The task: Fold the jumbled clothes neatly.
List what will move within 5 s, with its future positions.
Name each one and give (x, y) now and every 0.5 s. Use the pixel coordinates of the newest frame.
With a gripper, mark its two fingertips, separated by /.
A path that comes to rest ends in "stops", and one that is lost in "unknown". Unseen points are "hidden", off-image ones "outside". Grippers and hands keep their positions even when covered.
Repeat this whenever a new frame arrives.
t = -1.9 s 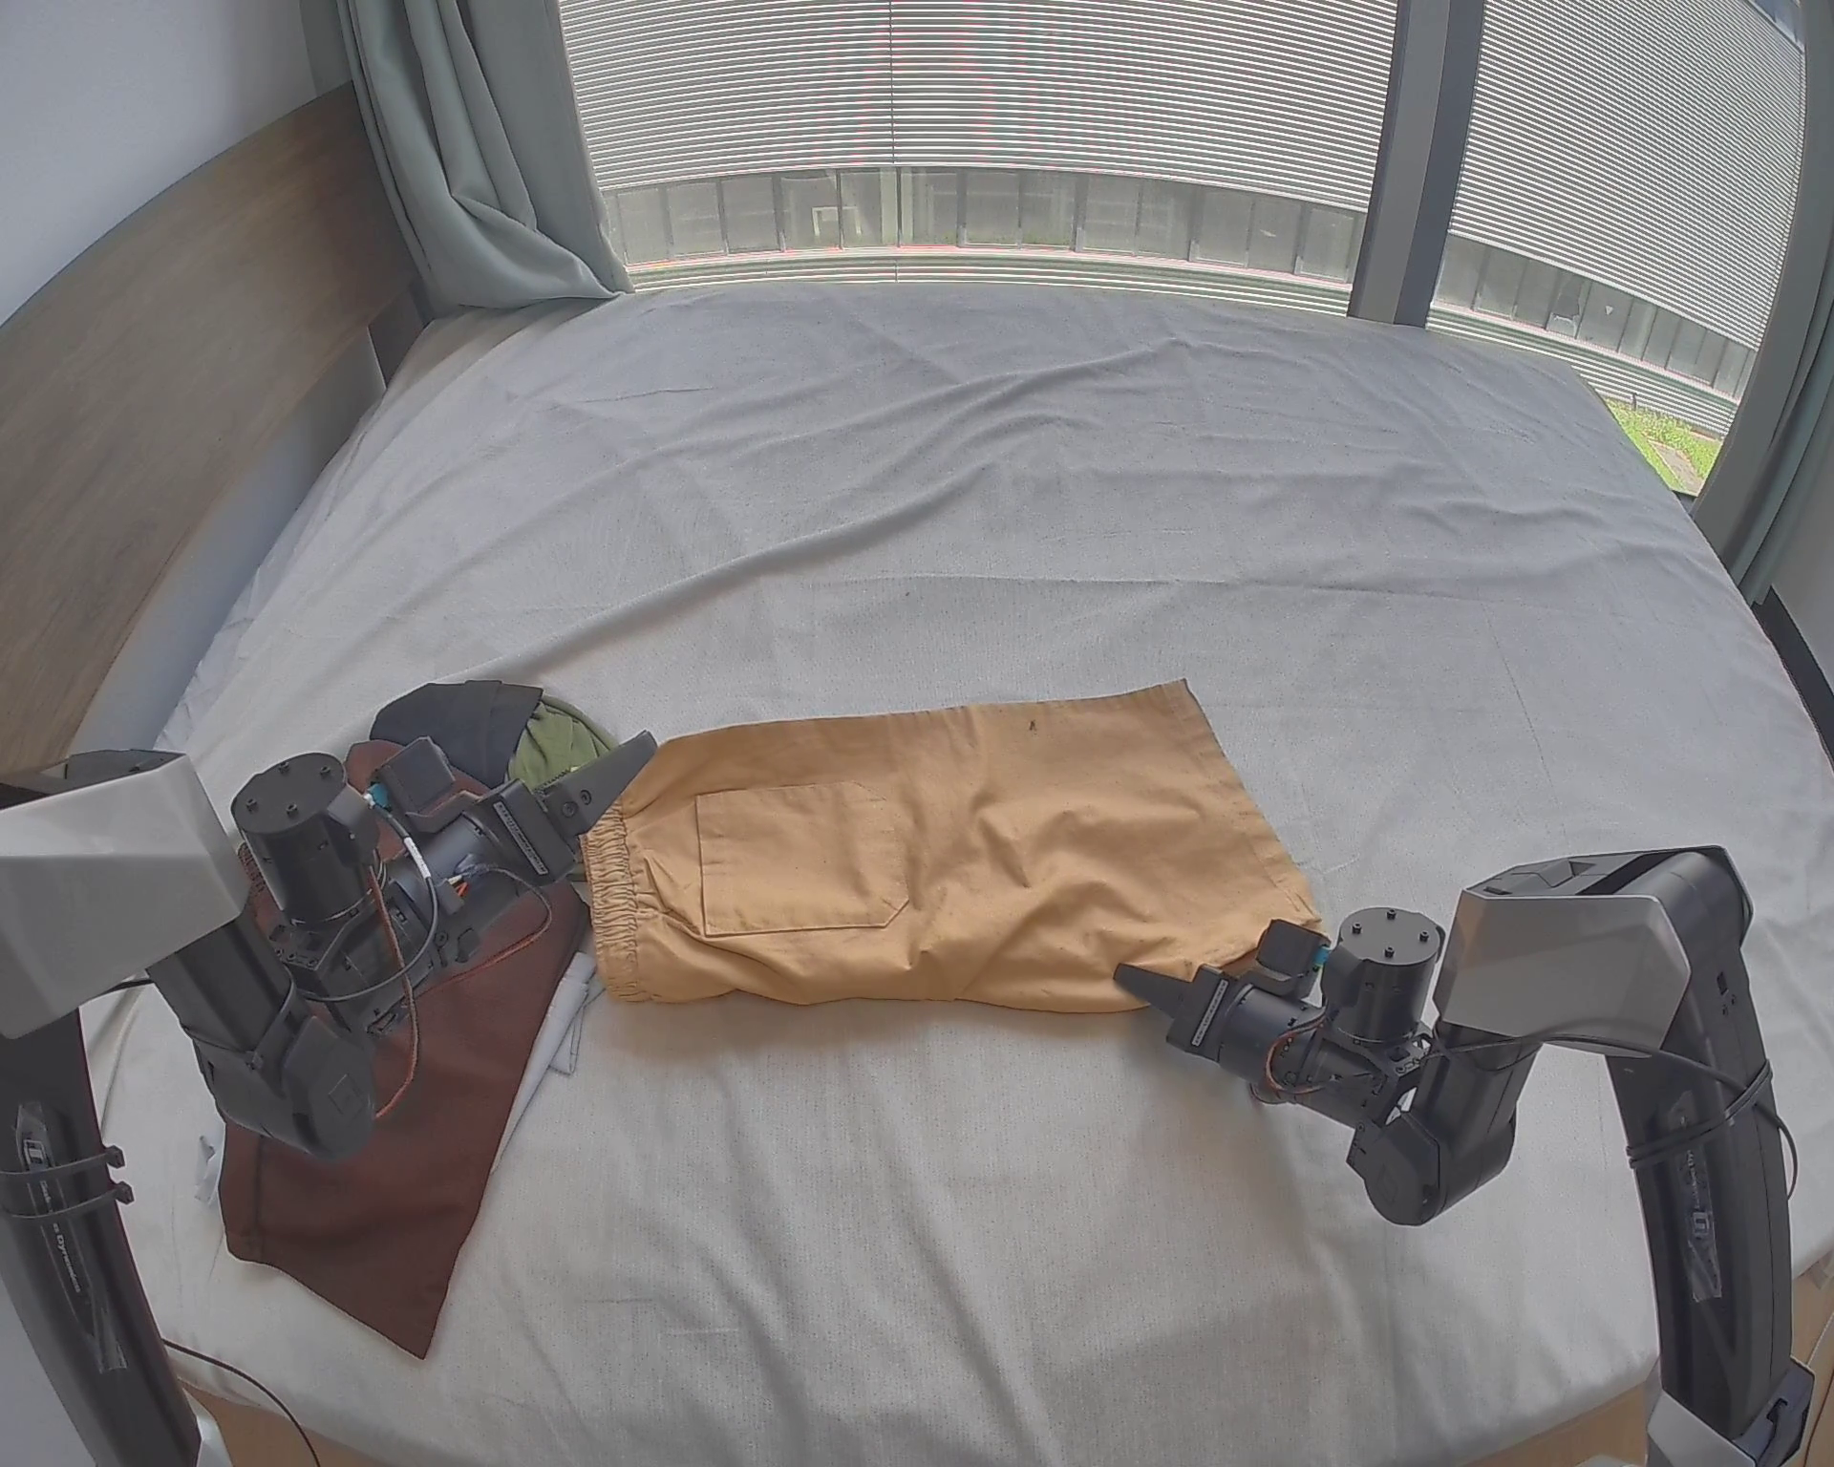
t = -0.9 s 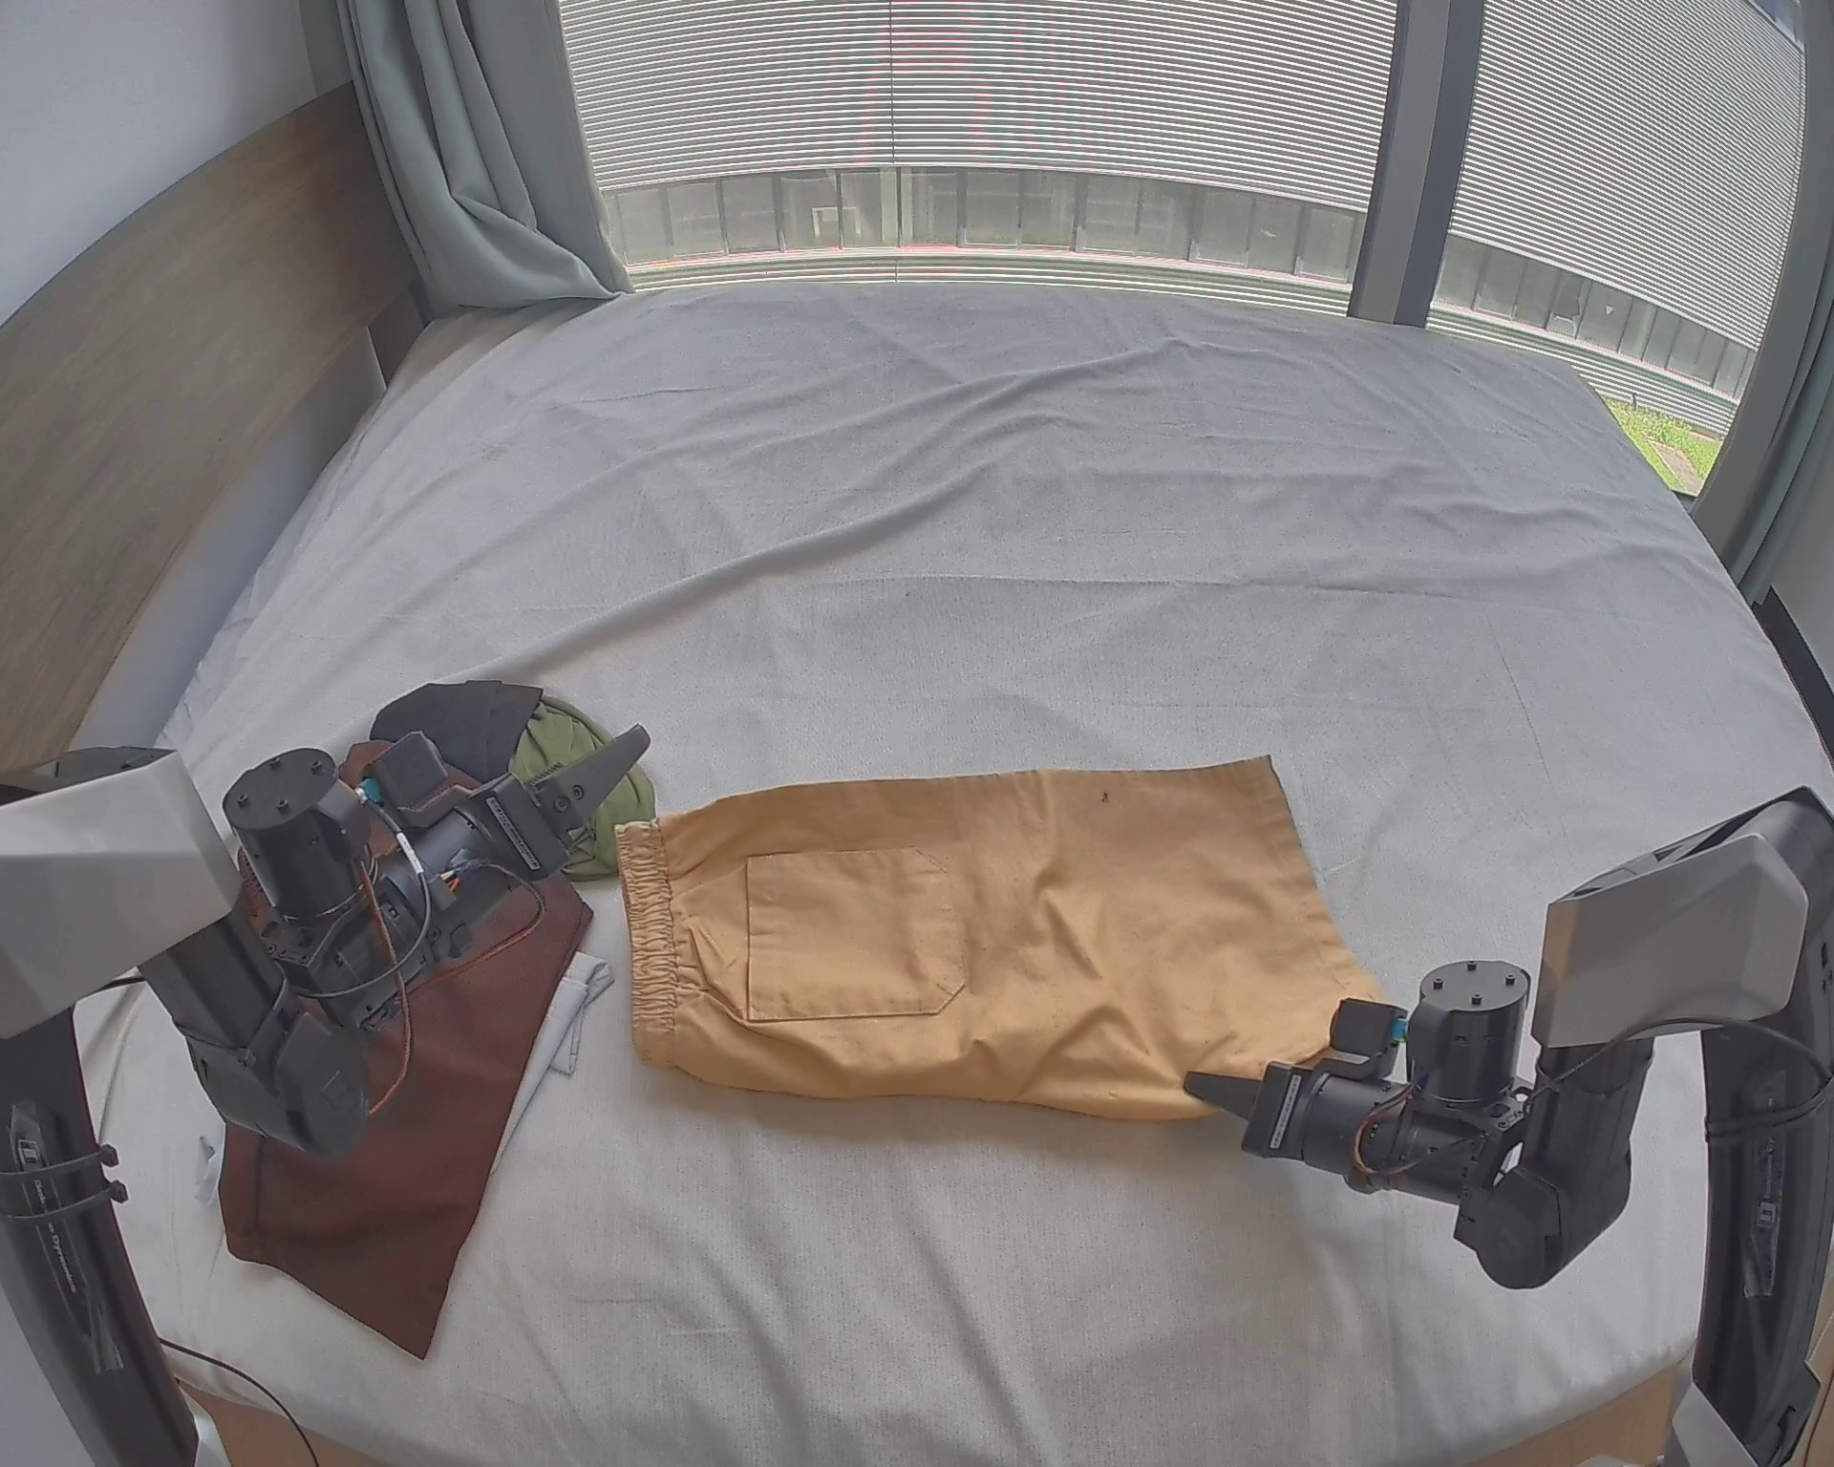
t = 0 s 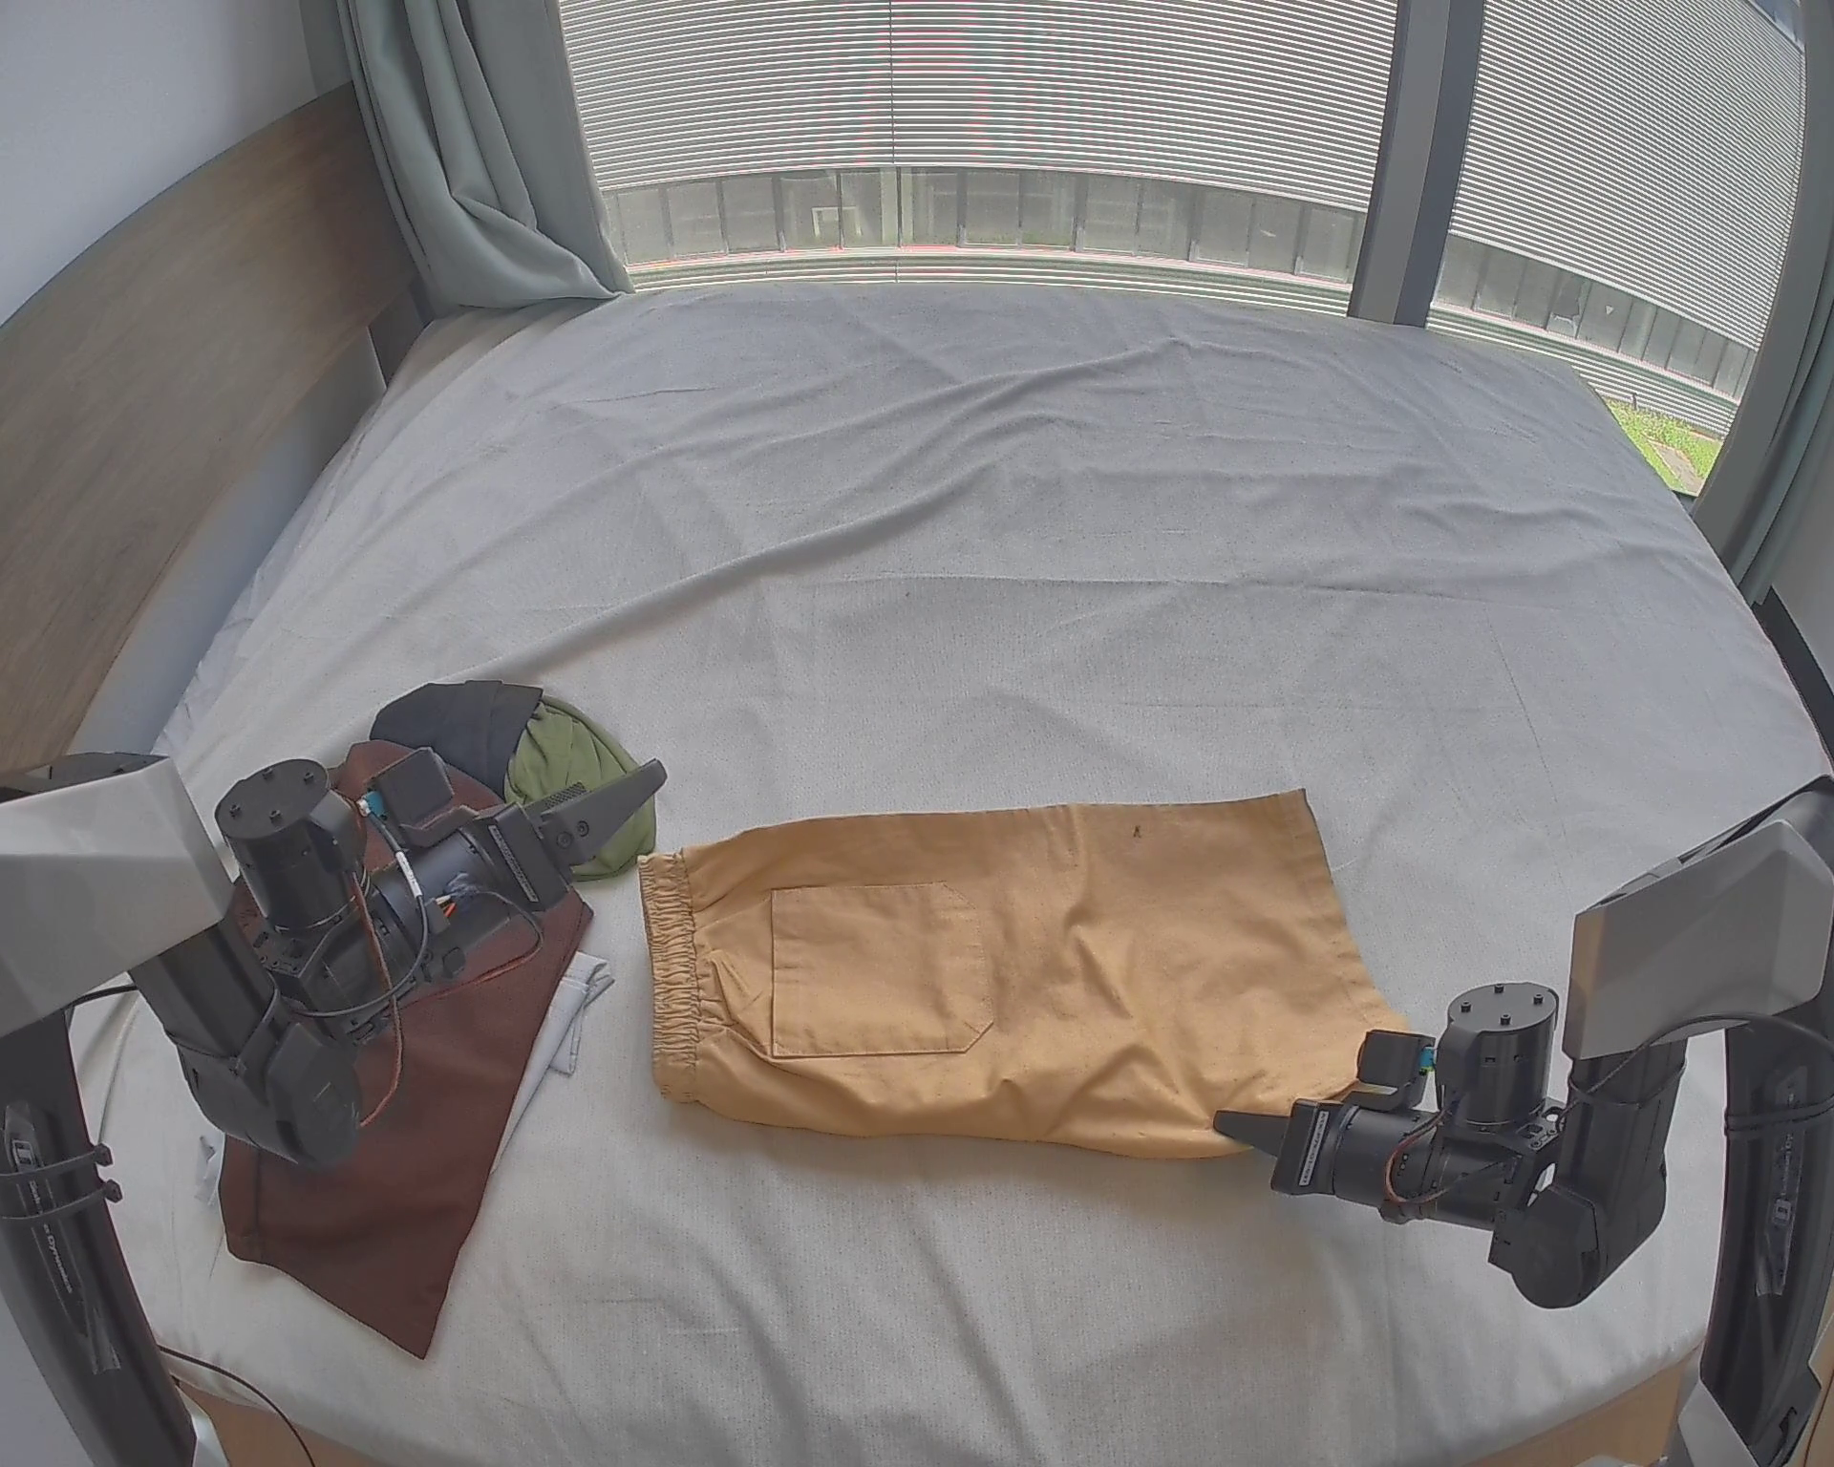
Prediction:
robot's left gripper: (585, 794)/(659, 778) (596, 824)/(675, 820) (603, 830)/(679, 830) (604, 837)/(680, 838) (607, 846)/(685, 850) (614, 870)/(691, 873) (633, 952)/(710, 952) (655, 1037)/(732, 1037) (689, 1087)/(762, 1072) (697, 1041)/(767, 996) (713, 1016)/(760, 983)
robot's right gripper: (1221, 1115)/(1225, 1115) (1215, 1113)/(1234, 1114) (1179, 1185)/(1259, 1177) (1169, 1169)/(1238, 1143) (1176, 1138)/(1248, 1127) (1178, 1107)/(1248, 1089) (1182, 1094)/(1252, 1072) (1181, 1099)/(1251, 1078) stops

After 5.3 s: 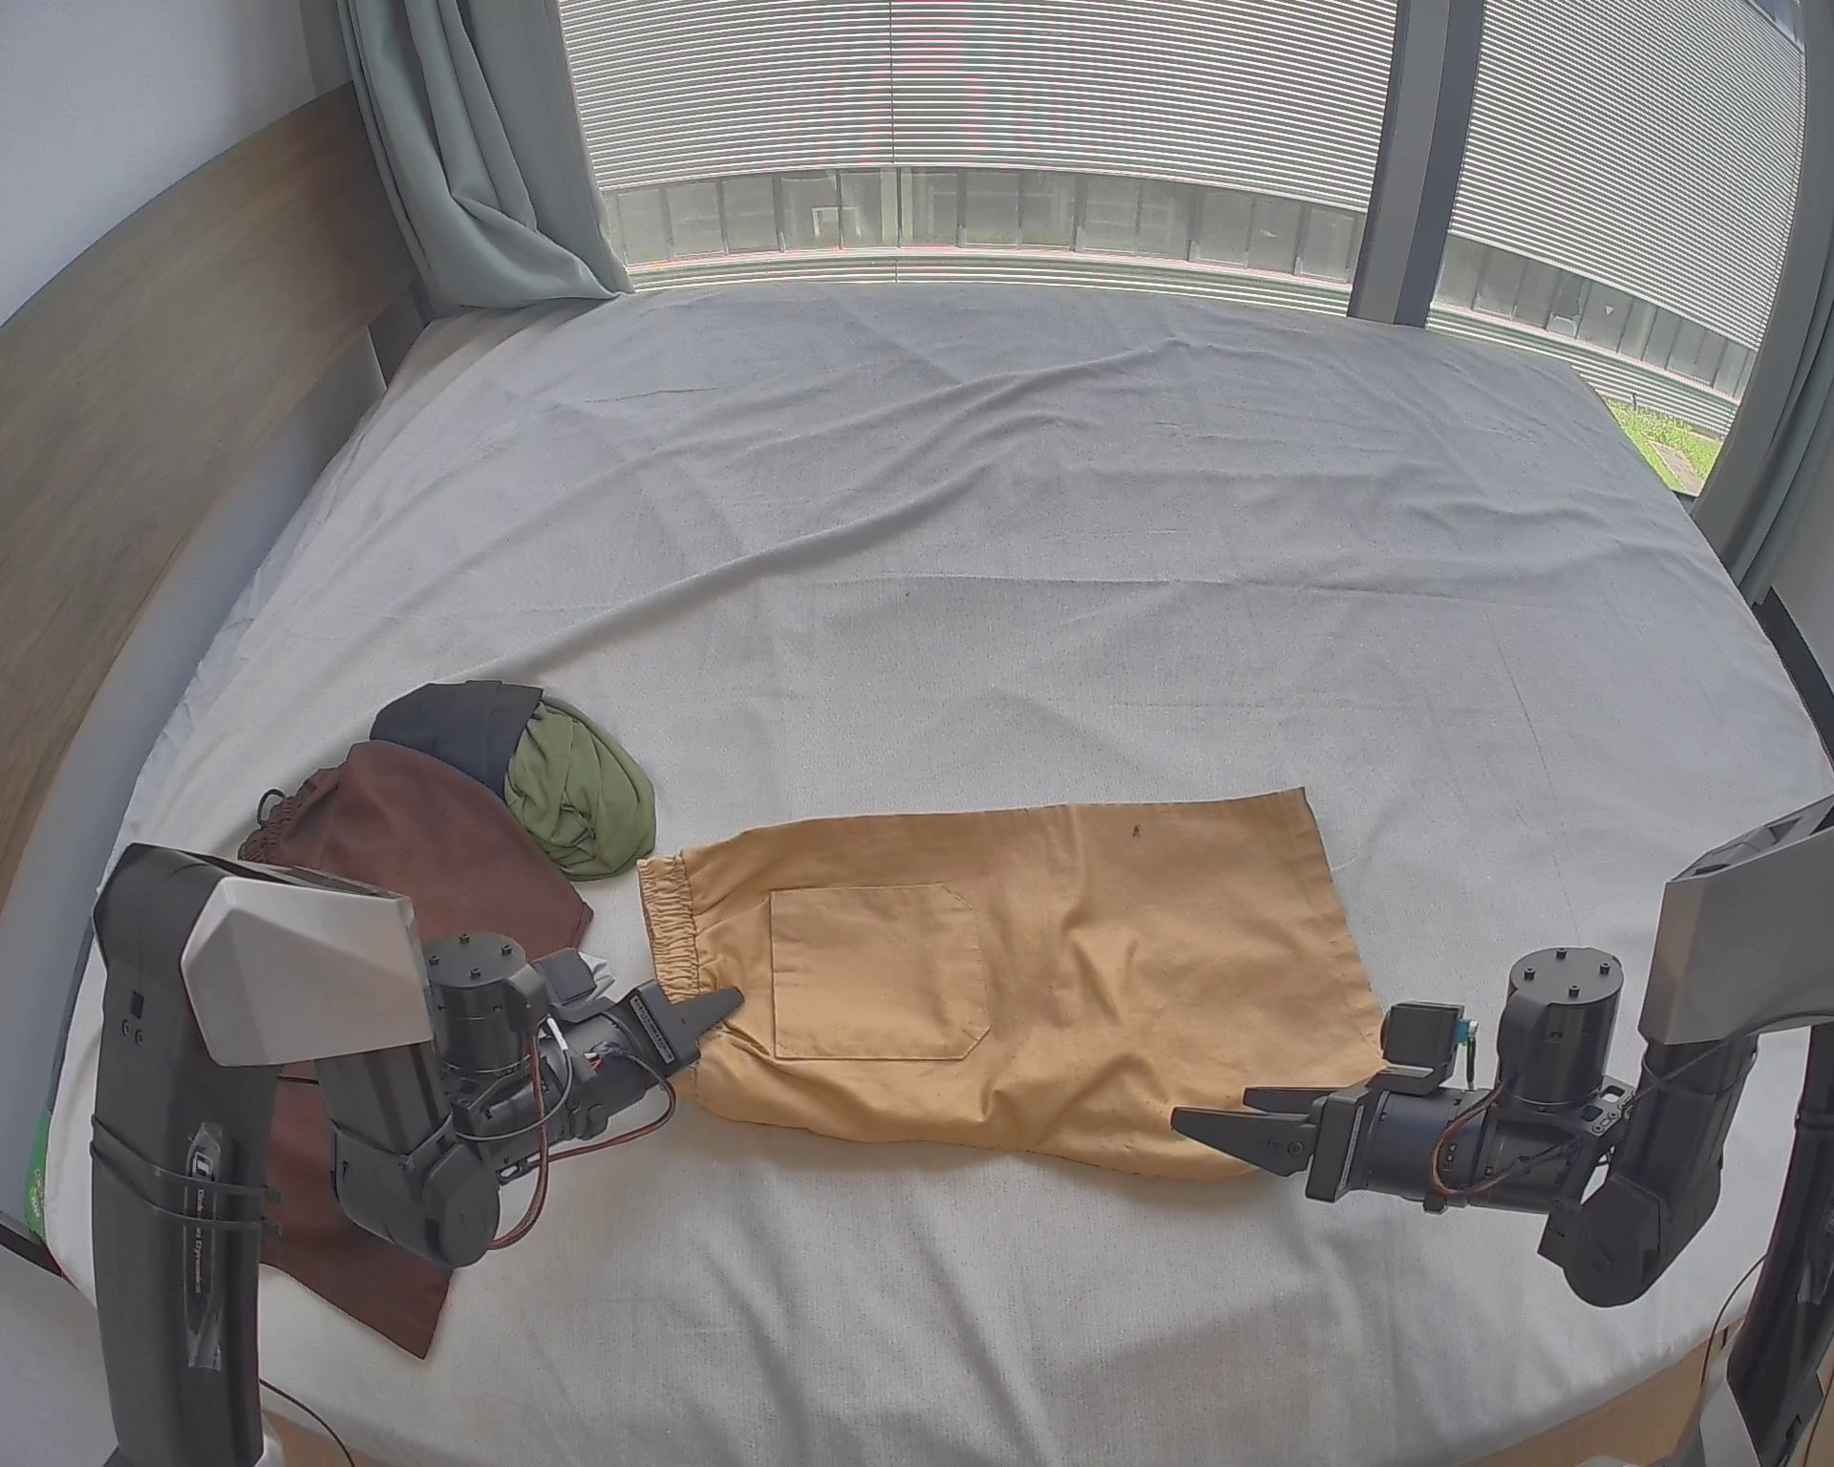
tan shorts: (1023, 983) (1014, 980) (979, 980) (943, 980) (897, 977) (871, 971) (906, 971) (940, 971) (983, 981) (1005, 990) (1022, 998)
robot's left gripper: (731, 1004)/(740, 998) (725, 987)/(732, 982) (674, 963)/(682, 958) (632, 950)/(639, 946) (579, 924)/(585, 920) (556, 905)/(561, 901) (622, 873)/(628, 870) (735, 870)/(742, 868) (829, 894)/(837, 893) (907, 904)/(916, 902) (976, 937)/(985, 935)

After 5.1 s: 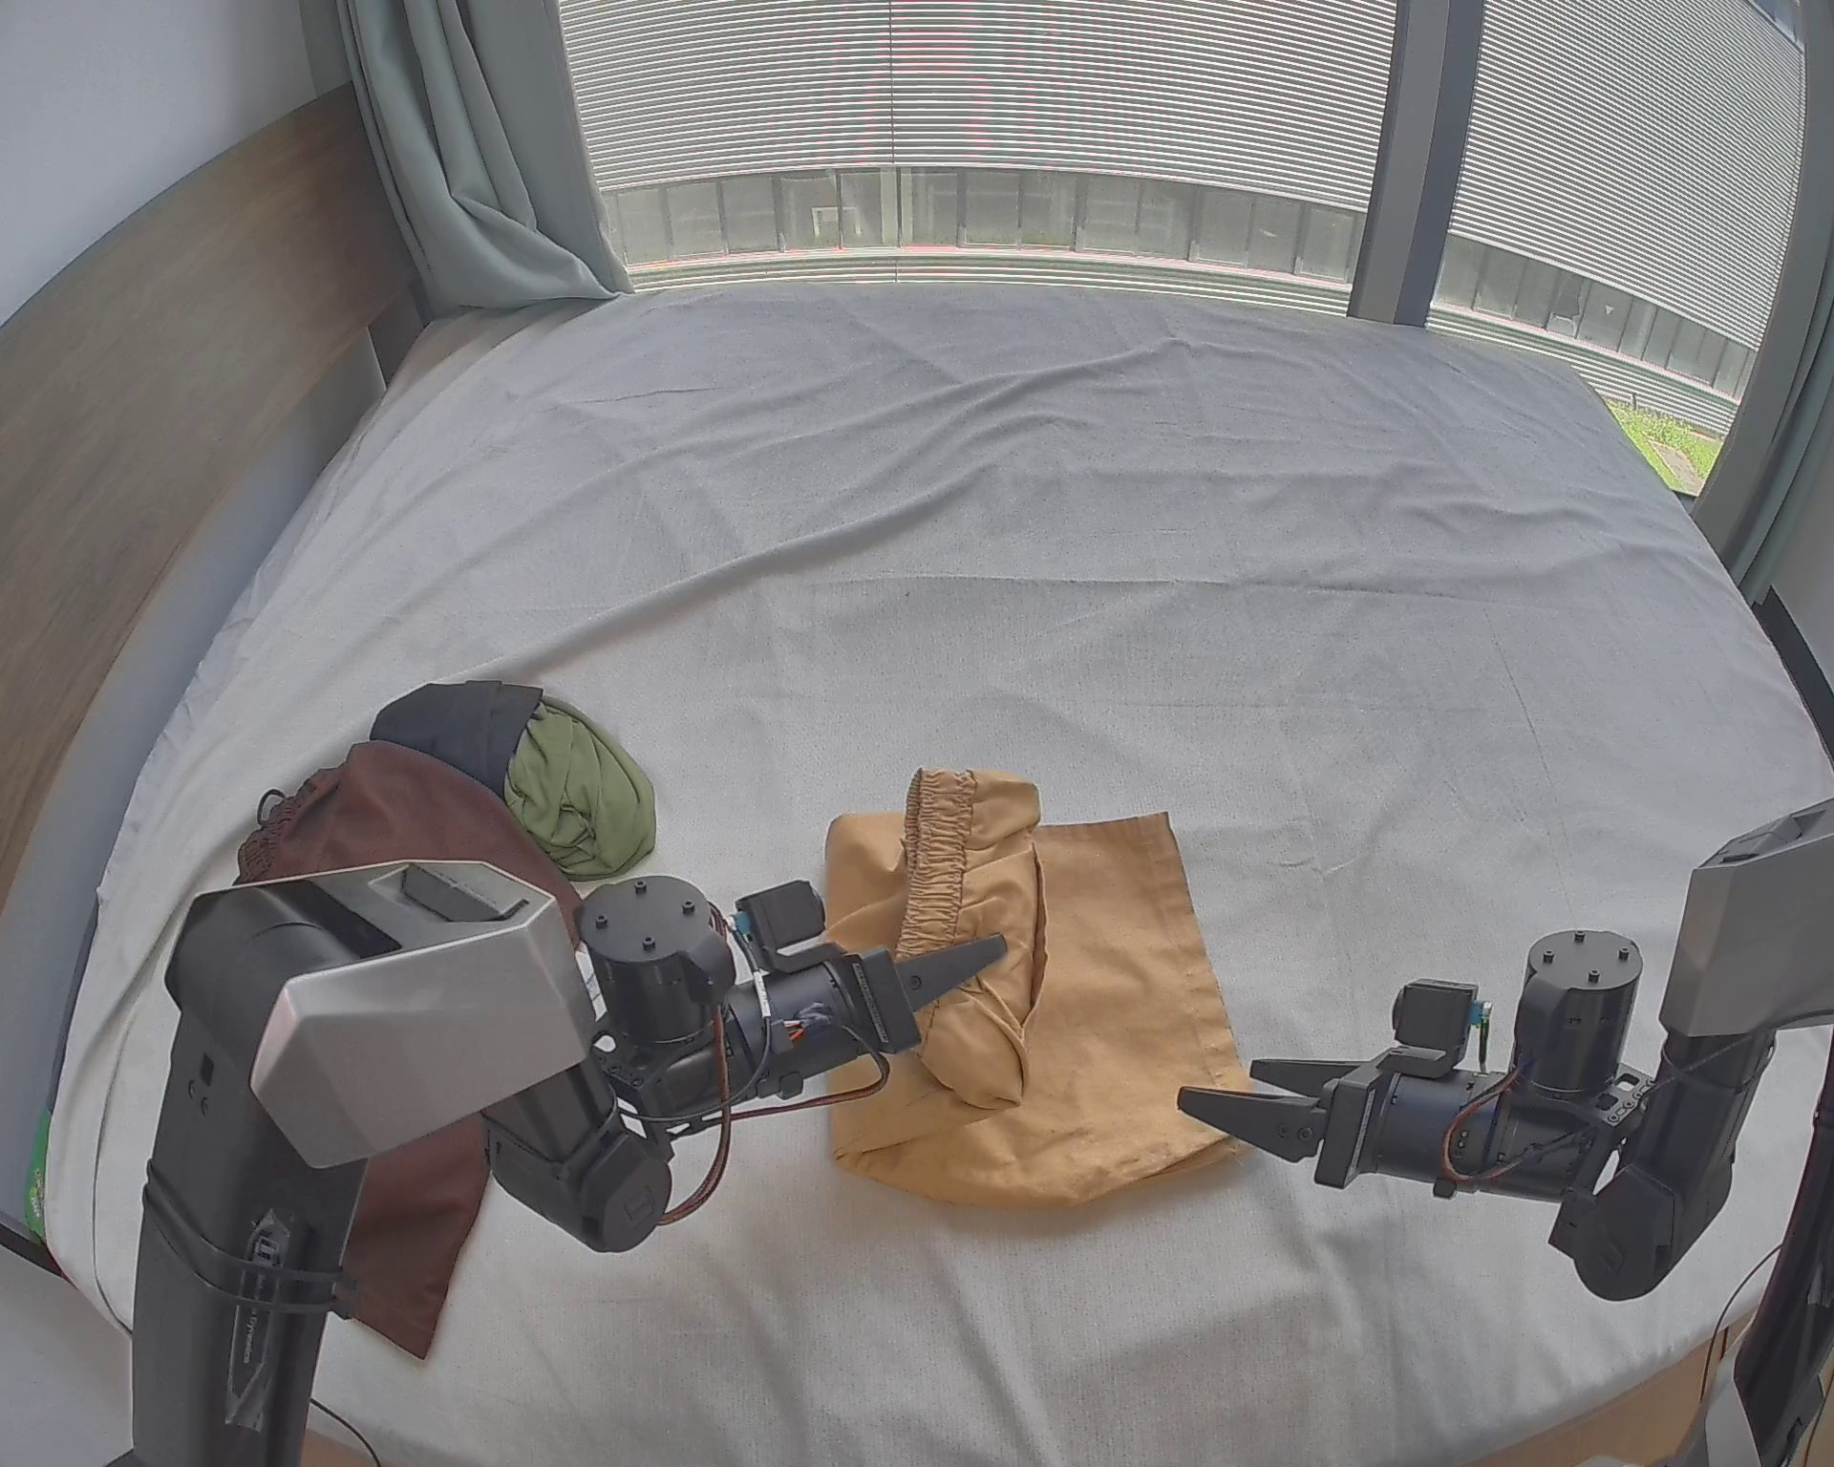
robot's left gripper: (991, 947)/(1000, 946) (1021, 976)/(1030, 975) (984, 971)/(1060, 961) (942, 944)/(1023, 940) (828, 937)/(909, 941) (736, 981)/(813, 1002) (727, 970)/(803, 992) (727, 970)/(803, 992) (726, 965)/(803, 988) stops
robot's right gripper: (1184, 1091)/(1255, 1062) (1184, 1088)/(1254, 1060) (1184, 1088)/(1255, 1060) (1184, 1092)/(1254, 1064) (1159, 1064)/(1230, 1037) (1084, 1064)/(1158, 1033) (1086, 1118)/(1167, 1093) (1124, 1081)/(1205, 1059) (1198, 1039)/(1275, 1030) (1162, 1109)/(1239, 1106) (1084, 1102)/(1160, 1109)

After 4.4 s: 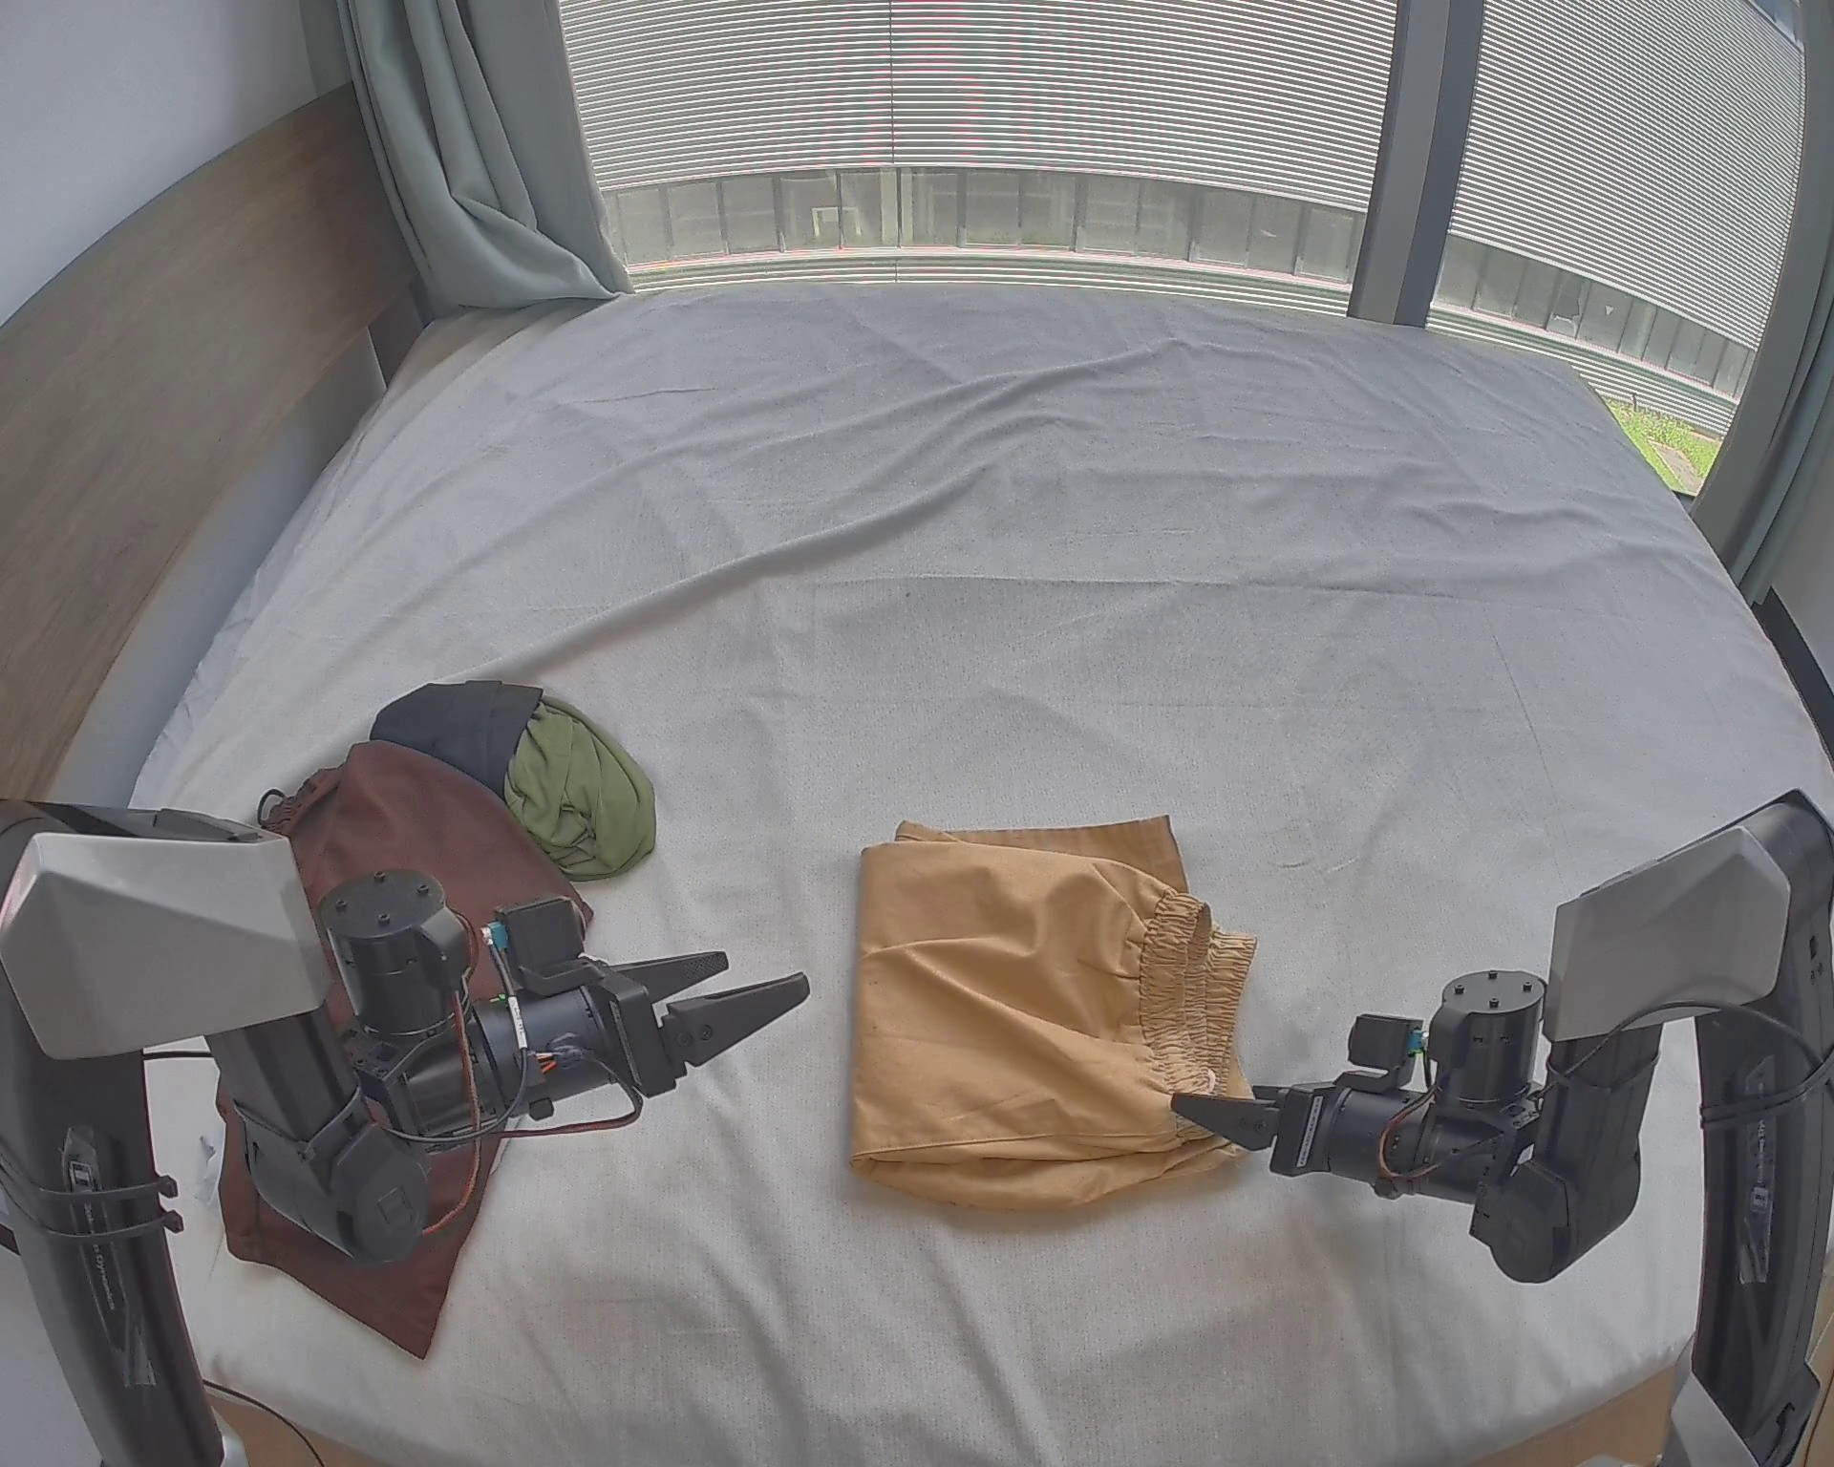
tan shorts: (1040, 1014) (1038, 1013) (1036, 1012) (1033, 1010) (1024, 999) (1015, 977) (1003, 934) (993, 843) (989, 730) (1000, 721) (1020, 681)
robot's left gripper: (725, 963)/(803, 990) (720, 960)/(798, 987) (714, 961)/(791, 986) (714, 959)/(793, 992) (701, 937)/(779, 1018) (698, 931)/(772, 1022) (698, 932)/(772, 1024) (700, 937)/(774, 1028) (705, 946)/(779, 1038) (706, 952)/(779, 1043) (708, 964)/(781, 1054)
robot's right gripper: (1178, 1097)/(1254, 1091) (1089, 1109)/(1164, 1116) (1093, 1091)/(1150, 1097) (1112, 1091)/(1122, 1092) (1098, 1045)/(1108, 1045) (1083, 986)/(1093, 985) (1075, 906)/(1083, 905) (1078, 801)/(1084, 801) (1067, 668)/(1072, 671) (1068, 669)/(1074, 673) (1084, 625)/(1089, 628)

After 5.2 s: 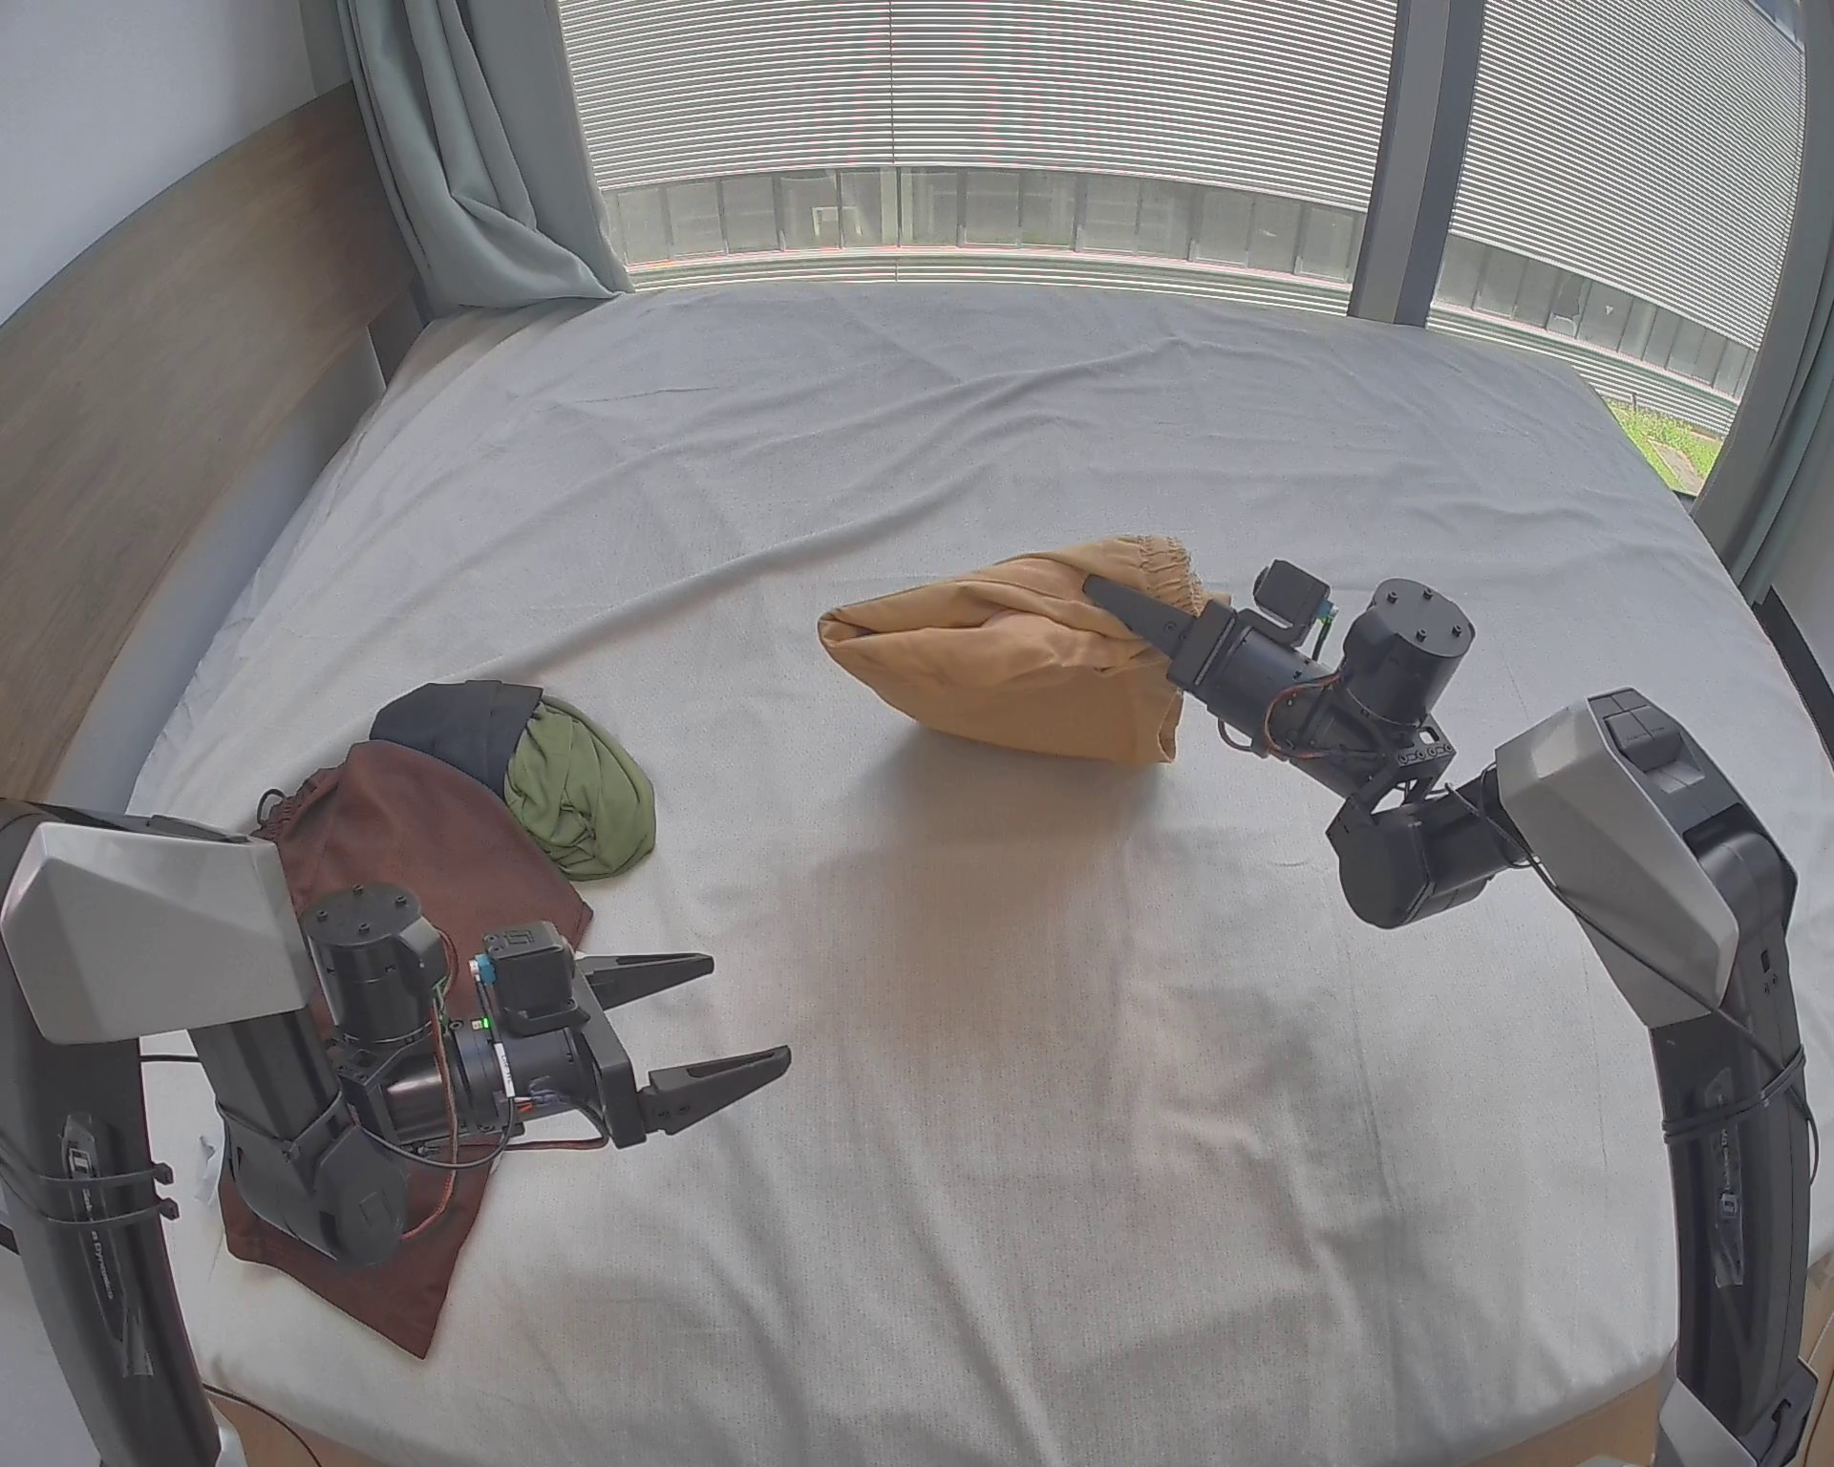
tan shorts: (1029, 650) (1037, 693) (1004, 777) (1000, 799) (1003, 805) stops
robot's right gripper: (1092, 579)/(1097, 583) (1090, 642)/(1095, 646) (1057, 801)/(1064, 803) (1047, 853)/(1056, 856) (1044, 902)/(1097, 915) (1027, 962)/(1088, 956) (1015, 720)/(1056, 742) (1034, 739)/(1076, 764) (1032, 834)/(1078, 848) (1053, 781)/(1109, 785) (1170, 830)/(1253, 775)

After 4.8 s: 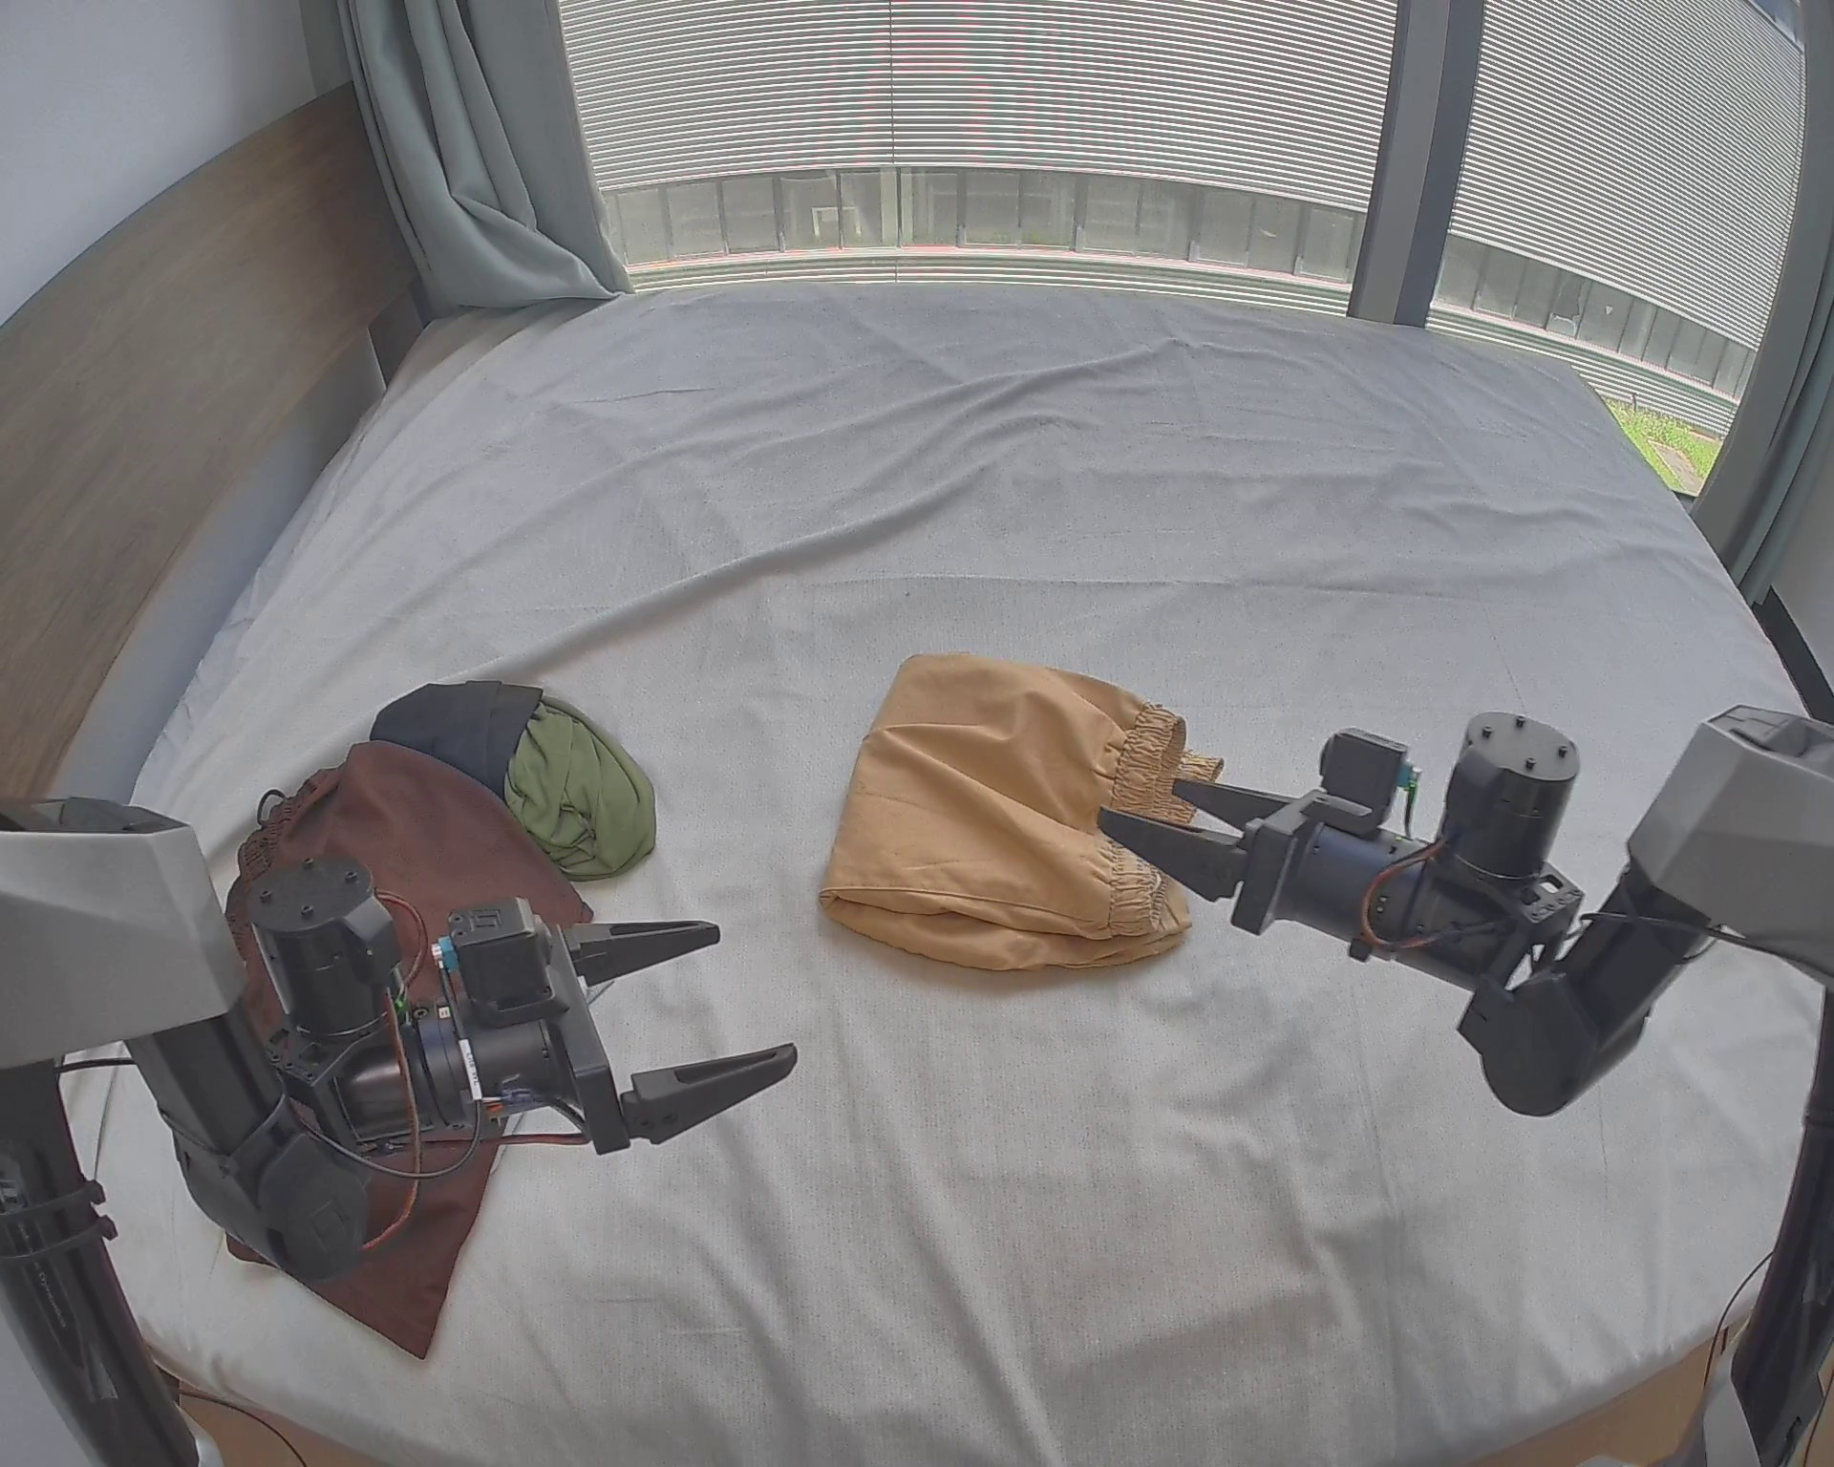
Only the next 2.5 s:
robot's left gripper: (717, 938)/(789, 1057) (693, 923)/(763, 1119) (543, 963)/(611, 1234) (319, 940)/(392, 1213) (187, 1147)/(294, 1397) (143, 1240)/(285, 1381)
robot's right gripper: (1107, 811)/(1181, 782) (1312, 829)/(1397, 745) (1677, 778)/(1730, 675) (1825, 1052)/outside (1782, 1225)/outside (1772, 1182)/outside

